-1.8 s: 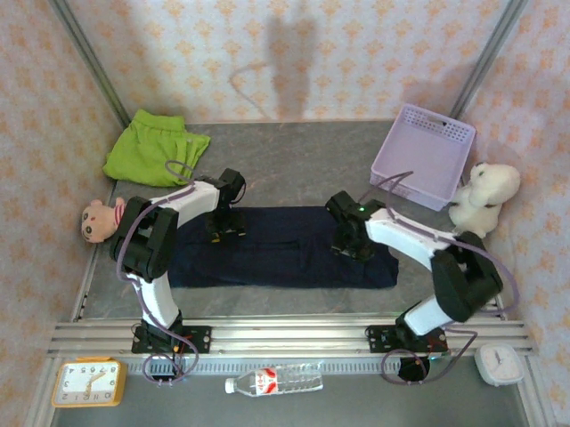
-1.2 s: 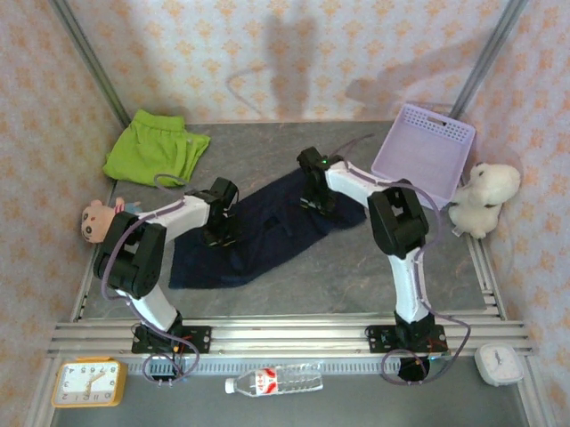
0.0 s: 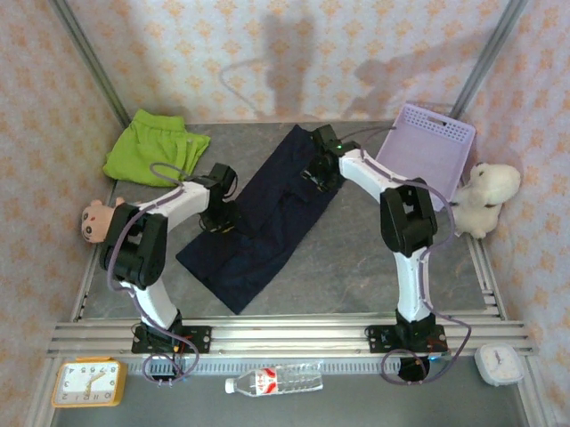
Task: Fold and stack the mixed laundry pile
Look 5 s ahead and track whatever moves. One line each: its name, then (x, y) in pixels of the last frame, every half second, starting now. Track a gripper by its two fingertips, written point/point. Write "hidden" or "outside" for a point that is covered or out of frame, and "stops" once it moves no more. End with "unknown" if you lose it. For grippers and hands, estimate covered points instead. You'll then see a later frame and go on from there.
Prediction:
navy t-shirt: (265, 220) (275, 216) (288, 207) (289, 206) (289, 206) (289, 206) (289, 206) (289, 205) (290, 198) (291, 186) (291, 173)
robot's left gripper: (228, 227)/(228, 227) (243, 238)/(243, 238) (249, 249)/(266, 238) (242, 240)/(266, 228) (228, 276)/(244, 268) (226, 296)/(239, 290) (240, 289)/(253, 285) (237, 290)/(249, 286) (255, 274)/(255, 274) (255, 215)/(255, 215) (258, 175)/(261, 173)
robot's right gripper: (308, 177)/(319, 186) (304, 166)/(312, 176) (304, 145)/(311, 156) (321, 144)/(339, 158) (326, 229)/(347, 237) (314, 275)/(330, 279) (316, 280)/(331, 284) (326, 283)/(330, 284) (320, 275)/(320, 275) (321, 220)/(321, 220) (321, 176)/(325, 179)

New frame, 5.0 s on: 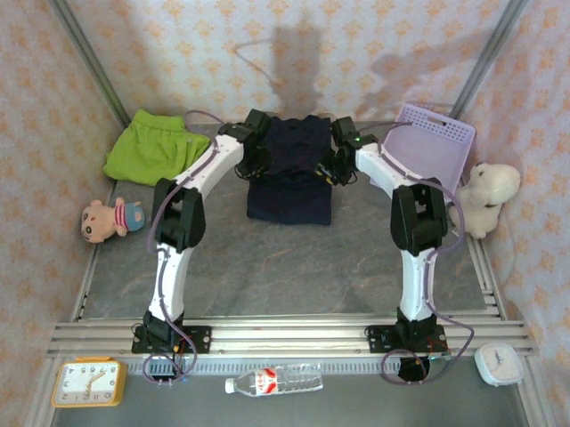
navy t-shirt: (291, 172) (291, 172) (291, 172) (289, 179) (290, 204) (293, 210) (293, 210) (293, 209) (292, 208) (295, 217) (296, 220)
robot's left gripper: (257, 173)/(263, 171) (246, 181)/(266, 172) (260, 201)/(277, 193) (248, 222)/(265, 215) (245, 260)/(265, 254) (230, 251)/(252, 242) (237, 270)/(255, 257) (246, 271)/(261, 259) (252, 266)/(261, 258) (261, 270)/(261, 270) (263, 260)/(263, 260)
robot's right gripper: (321, 173)/(327, 178) (315, 169)/(326, 177) (314, 203)/(320, 206) (316, 210)/(321, 214) (319, 242)/(329, 248) (325, 235)/(346, 247) (332, 252)/(347, 262) (331, 256)/(331, 256) (331, 256)/(331, 256) (335, 263)/(335, 263) (335, 261)/(335, 261)

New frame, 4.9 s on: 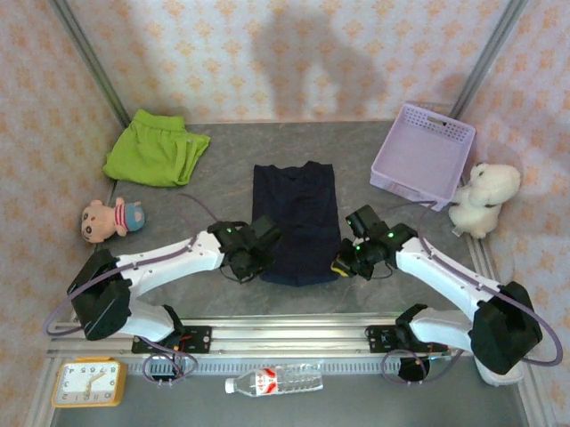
navy t-shirt: (297, 224) (295, 204) (293, 194) (293, 192) (292, 207) (292, 222) (292, 230) (295, 226) (298, 222) stops
robot's left gripper: (260, 269)/(260, 269) (257, 222)/(257, 222) (250, 160)/(272, 140) (263, 188)/(283, 175) (262, 227)/(280, 219) (249, 253)/(274, 243) (233, 204)/(254, 194) (240, 215)/(256, 210) (250, 214)/(250, 214) (259, 195)/(275, 190) (248, 198)/(267, 191)
robot's right gripper: (337, 269)/(337, 269) (331, 212)/(331, 212) (318, 133)/(332, 152) (314, 160)/(325, 170) (314, 203)/(323, 211) (316, 228)/(331, 237) (318, 193)/(334, 201) (312, 199)/(321, 204) (317, 201)/(317, 201) (332, 186)/(342, 194) (337, 185)/(351, 194)

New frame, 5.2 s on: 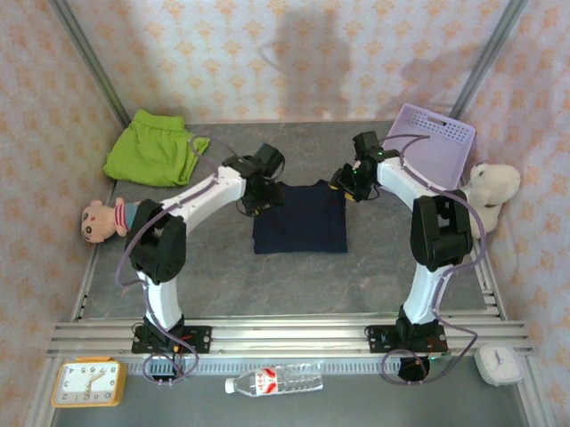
robot's left gripper: (259, 209)/(277, 203) (265, 237)/(276, 234) (253, 204)/(267, 203) (257, 201)/(274, 199) (264, 248)/(274, 247) (250, 235)/(263, 234) (250, 235)/(263, 235) (250, 235)/(263, 235) (258, 218)/(273, 216) (275, 188)/(287, 185) (276, 196)/(288, 193)
robot's right gripper: (334, 187)/(346, 195) (342, 193)/(342, 193) (335, 231)/(341, 235) (329, 205)/(340, 211) (340, 233)/(343, 234) (328, 204)/(337, 209) (321, 192)/(325, 194) (336, 197)/(336, 197) (336, 202)/(345, 208) (318, 248)/(330, 253) (323, 251)/(323, 251)

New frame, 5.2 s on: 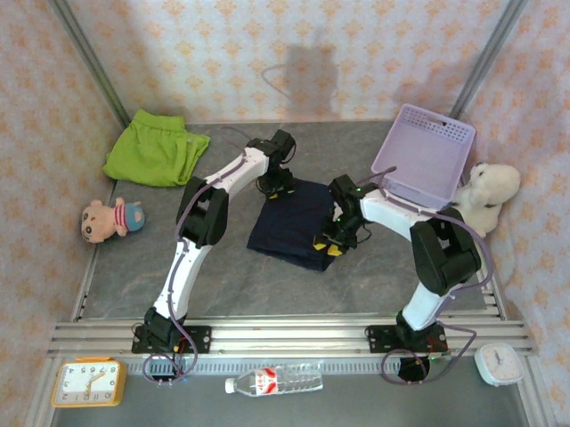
navy t-shirt: (296, 222) (297, 226) (298, 229) (295, 233) (294, 231) (293, 230) (292, 229) (268, 206) (245, 183) (214, 165) (188, 153)
robot's left gripper: (276, 196)/(288, 192) (276, 197)/(287, 193) (276, 201)/(287, 198) (242, 233)/(255, 229) (240, 212)/(260, 207) (245, 216)/(270, 216) (263, 217)/(263, 217) (240, 189)/(241, 189) (225, 149)/(225, 149) (194, 130)/(195, 131) (172, 119)/(172, 119)
robot's right gripper: (319, 248)/(329, 252) (323, 253)/(323, 253) (329, 263)/(329, 263) (340, 232)/(340, 232) (329, 198)/(348, 202) (340, 196)/(360, 203) (354, 186)/(373, 193) (362, 189)/(392, 203) (365, 197)/(393, 214) (366, 200)/(393, 217) (366, 201)/(393, 219)

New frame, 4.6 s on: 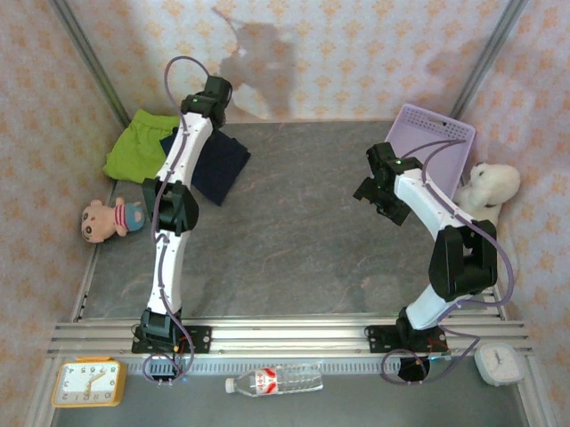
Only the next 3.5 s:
navy t-shirt: (207, 161) (183, 151) (165, 149) (152, 155) stops
robot's left gripper: (189, 127)/(190, 128) (169, 118)/(170, 118) (147, 107)/(148, 107) (92, 114)/(126, 112) (130, 132)/(165, 127) (147, 206)/(179, 198) (155, 199)/(186, 191) (165, 200)/(196, 194)
robot's right gripper: (366, 200)/(393, 218) (367, 203)/(393, 221) (363, 208)/(390, 227) (360, 201)/(386, 220) (366, 198)/(397, 207) (380, 205)/(411, 210) (390, 193)/(419, 201) (387, 195)/(416, 203)

